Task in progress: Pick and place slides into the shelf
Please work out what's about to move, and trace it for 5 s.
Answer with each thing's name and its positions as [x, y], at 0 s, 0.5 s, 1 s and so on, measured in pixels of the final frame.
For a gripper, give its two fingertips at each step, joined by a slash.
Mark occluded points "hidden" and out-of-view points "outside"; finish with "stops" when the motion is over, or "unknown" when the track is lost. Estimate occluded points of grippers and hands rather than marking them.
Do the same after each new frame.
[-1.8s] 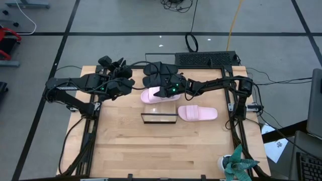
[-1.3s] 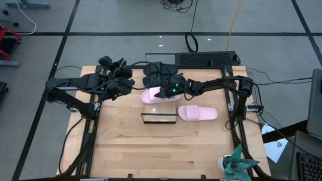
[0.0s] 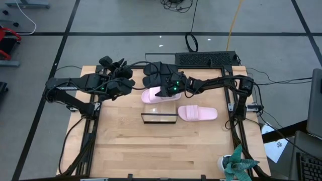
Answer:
robot's right gripper: [155, 95]/[157, 95] [155, 95]/[157, 95] [156, 94]/[158, 94] [160, 91]/[162, 91] [181, 84]/[184, 83] [200, 104]/[203, 103] [195, 113]/[197, 112] [193, 112]/[196, 112] [194, 112]/[194, 112] [193, 110]/[193, 110] [199, 108]/[199, 108]

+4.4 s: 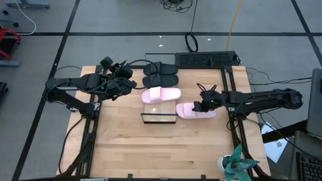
pink slide sandal: [196, 111] [202, 110] [195, 105] [182, 102] [172, 103] [166, 105] [165, 104] [164, 105] [160, 107] [161, 109] [162, 110]
robot's right gripper: [192, 110]/[192, 110] [199, 109]/[199, 109] [194, 102]/[194, 102] [183, 100]/[183, 100] [171, 102]/[171, 102] [165, 105]/[165, 105] [164, 103]/[164, 103] [162, 104]/[162, 104] [157, 108]/[157, 108] stops

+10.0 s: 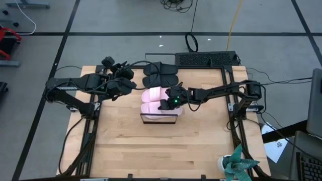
robot's left gripper: [126, 62]/[129, 64] [126, 61]/[129, 64] [126, 61]/[129, 64] [126, 61]/[129, 64] [126, 61]/[129, 64] [126, 61]/[129, 64] [126, 62]/[128, 64] [126, 67]/[128, 69] [117, 80]/[118, 82] [127, 103]/[127, 106] [127, 105]/[127, 107]
robot's right gripper: [158, 109]/[158, 109] [157, 109]/[157, 109] [157, 109]/[157, 109] [157, 109]/[158, 109] [157, 110]/[158, 109] [157, 110]/[159, 110] [159, 106]/[161, 106] [177, 97]/[179, 97] [203, 86]/[202, 85] [205, 98]/[204, 96] [207, 98]/[206, 95]

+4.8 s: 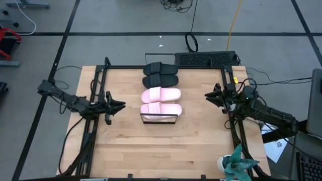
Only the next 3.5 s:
robot's right gripper: [206, 98]/[205, 95] [203, 97]/[202, 94] [201, 97]/[200, 94] stops

